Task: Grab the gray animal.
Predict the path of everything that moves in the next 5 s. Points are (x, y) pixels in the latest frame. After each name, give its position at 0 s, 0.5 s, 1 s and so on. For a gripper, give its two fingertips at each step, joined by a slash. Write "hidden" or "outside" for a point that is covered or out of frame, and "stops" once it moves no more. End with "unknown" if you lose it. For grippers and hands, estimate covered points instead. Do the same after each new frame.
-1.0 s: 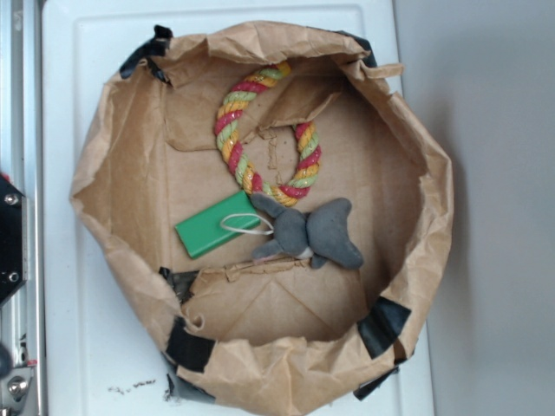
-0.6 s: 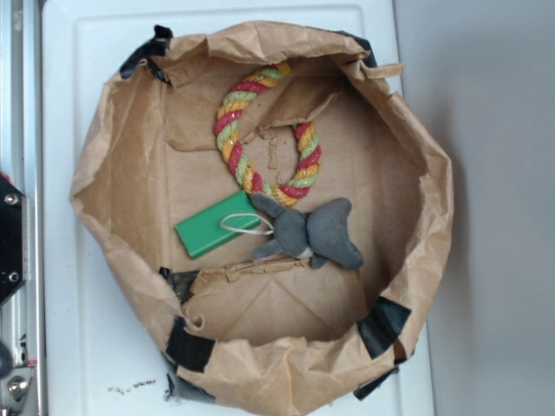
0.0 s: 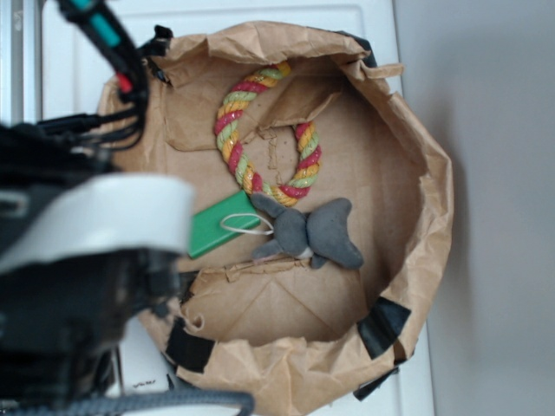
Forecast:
gray plush animal: (308, 232) (308, 232) (308, 232) (308, 232) (308, 232) hidden hidden hidden (320, 234) hidden hidden
black robot gripper: (78, 360)/(78, 247) (78, 360)/(78, 247) (238, 308)/(228, 195) (282, 286)/(266, 180) (306, 284)/(292, 191) (315, 287)/(301, 195) (314, 289)/(296, 189) (315, 287)/(296, 185) (328, 273)/(312, 191) (347, 272)/(337, 228) (350, 280)/(342, 246)

